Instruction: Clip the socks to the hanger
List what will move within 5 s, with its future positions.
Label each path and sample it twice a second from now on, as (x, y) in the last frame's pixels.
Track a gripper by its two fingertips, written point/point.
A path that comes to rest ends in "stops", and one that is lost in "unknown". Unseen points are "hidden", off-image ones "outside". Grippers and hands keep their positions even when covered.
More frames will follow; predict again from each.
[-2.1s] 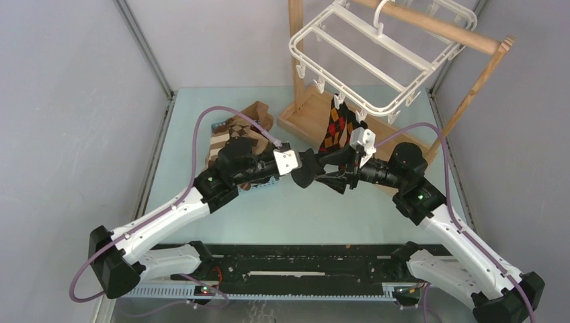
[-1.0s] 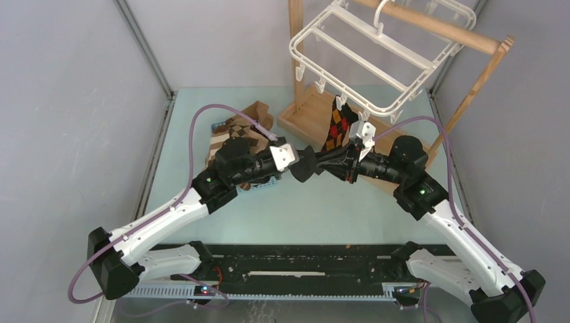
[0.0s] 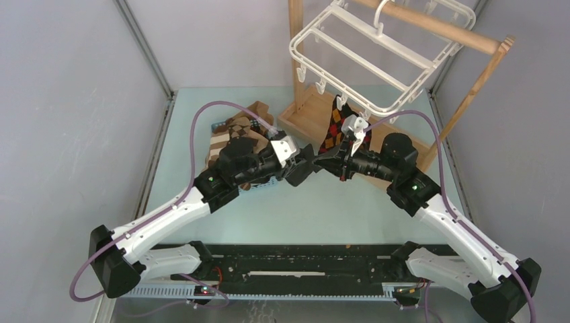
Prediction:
black sock: (301, 166) (306, 166) (311, 183) (316, 183) (314, 184) (312, 185) (310, 184) (304, 181) (304, 174) (320, 186) (336, 180)
robot's left gripper: (304, 151)/(308, 159) (290, 139)/(300, 169) (313, 155)/(314, 178) (315, 157)/(317, 179) (316, 155)/(319, 167) (319, 163)/(320, 172) (320, 168)/(320, 168) (307, 165)/(307, 165) (304, 157)/(304, 157) (320, 170)/(320, 170) (336, 171)/(336, 171)
robot's right gripper: (313, 159)/(313, 159) (322, 161)/(322, 161) (325, 168)/(325, 168) (325, 166)/(325, 166) (326, 161)/(326, 161) (326, 160)/(326, 160) (328, 158)/(328, 158) (336, 163)/(341, 143) (355, 161)/(365, 138) (388, 147)/(404, 133) (389, 145)/(408, 128)

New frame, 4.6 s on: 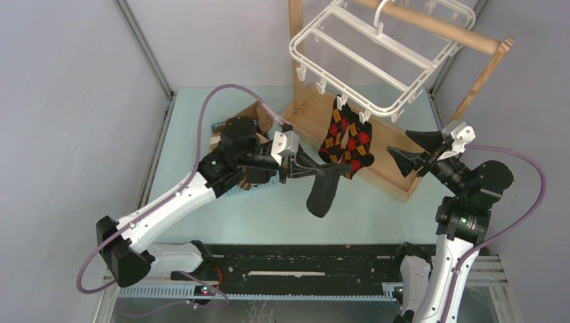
black sock: (325, 189) (340, 177) (348, 181) (351, 172) (359, 167) (358, 155) (350, 147) (341, 152) (345, 167) (351, 164) (357, 154)
white clip hanger: (381, 49) (381, 49) (381, 49) (381, 49) (381, 49) (381, 49) (381, 48) (389, 49) (395, 50) stops
red and black argyle sock: (359, 145) (359, 145) (360, 144) (359, 143) (359, 144) (354, 142) (350, 141) (344, 143) (347, 145) stops
robot's left gripper: (326, 172)/(326, 172) (339, 166)/(339, 166) (355, 169)/(355, 169) (357, 159)/(357, 159) (368, 155)/(368, 155) (369, 140)/(369, 140) (358, 128)/(358, 128) (343, 127)/(343, 127) (349, 153)/(349, 153) (363, 151)/(363, 151) (368, 134)/(368, 134)
robot's right gripper: (389, 145)/(406, 131) (391, 143)/(407, 128) (401, 140)/(415, 126) (390, 138)/(403, 123) (398, 126)/(410, 116) (393, 116)/(401, 110) (391, 115)/(392, 114) (384, 120)/(385, 119) (379, 124)/(380, 123) (381, 125)/(382, 125) (383, 134)/(391, 129)

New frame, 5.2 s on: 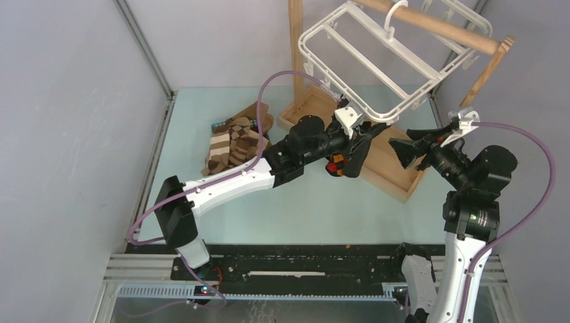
black sock: (360, 150) (361, 151) (360, 152) (354, 161) (348, 173) (342, 191) (337, 203) (338, 202) (338, 206) (342, 192) (340, 176)
red and black argyle sock: (345, 149) (346, 150) (346, 150) (348, 150) (355, 147) (357, 149) (358, 151) stops
robot's left gripper: (370, 134)/(370, 134) (370, 132)/(370, 132) (367, 133)/(367, 133) (363, 139)/(363, 139) (358, 156)/(358, 156) (337, 187)/(337, 187) (339, 191)/(339, 191) (341, 191)/(341, 191) (339, 175)/(339, 193) (300, 122)/(308, 145) (307, 90)/(311, 109)
robot's right gripper: (391, 139)/(408, 130) (391, 147)/(410, 130) (394, 145)/(417, 127) (394, 141)/(415, 124) (386, 149)/(404, 131) (368, 193)/(378, 168) (359, 204)/(362, 183) (356, 197)/(357, 188) (357, 188)/(357, 188) (359, 177)/(359, 177) (352, 161)/(352, 161)

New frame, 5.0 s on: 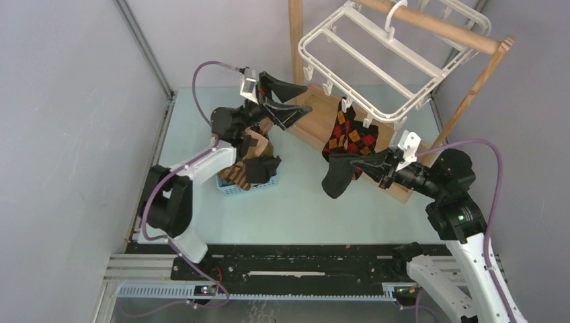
black sock: (339, 175) (328, 161) (330, 149) (334, 147) (336, 146) (337, 147) (338, 148) (338, 148) (337, 150) (335, 155) (334, 159)
robot's left gripper: (307, 88)/(311, 107) (312, 82)/(315, 100) (320, 74)/(322, 91) (330, 74)/(331, 90) (336, 78)/(335, 93) (338, 80)/(336, 94) (338, 81)/(336, 94) (338, 83)/(335, 95) (337, 81)/(334, 94) (336, 83)/(336, 88) (336, 85)/(336, 86)
robot's right gripper: (351, 159)/(351, 159) (335, 144)/(335, 144) (339, 133)/(339, 133) (343, 132)/(343, 132) (346, 132)/(346, 132) (348, 132)/(348, 132) (350, 133)/(350, 133) (350, 133)/(350, 133) (349, 133)/(349, 133) (350, 134)/(350, 134) (348, 140)/(348, 140)

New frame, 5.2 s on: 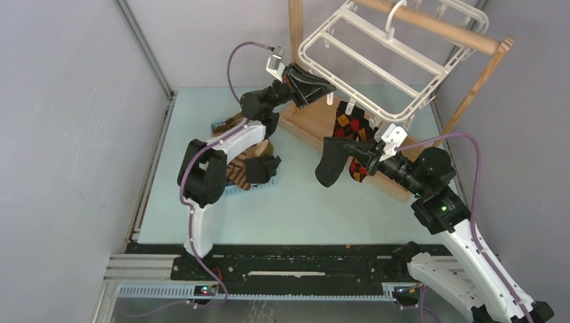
black sock: (333, 161) (330, 157) (327, 153) (325, 149) (324, 144) (325, 137) (321, 131) stops
robot's right gripper: (346, 142)/(346, 142) (344, 140)/(344, 140) (335, 136)/(335, 136) (331, 136)/(331, 136) (335, 128)/(335, 128) (331, 123)/(331, 123) (326, 117)/(326, 117) (328, 114)/(328, 114) stops

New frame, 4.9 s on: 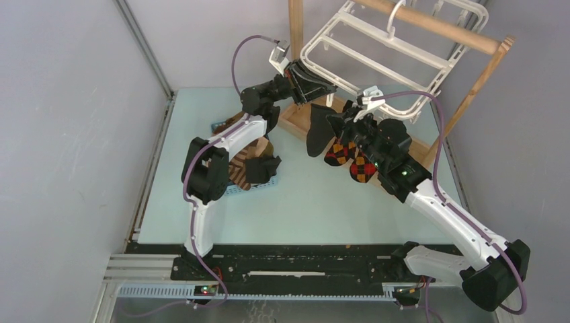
black sock: (321, 128) (322, 130) (323, 130) (324, 130) (324, 129) (325, 128) (327, 129) (328, 129) (335, 132) (334, 129) (331, 126)
red and black argyle sock: (367, 153) (369, 152) (367, 152) (370, 151) (370, 151) (370, 151) (371, 151) (372, 151) (385, 152) (376, 148) (378, 152)
robot's right gripper: (330, 114)/(330, 114) (331, 115)/(331, 115) (333, 116)/(333, 116) (334, 115)/(334, 115) (334, 115)/(334, 115) (335, 114)/(335, 114) (336, 114)/(336, 114) (337, 115)/(337, 115) (345, 118)/(345, 118) (345, 115)/(345, 115) (342, 112)/(342, 112)

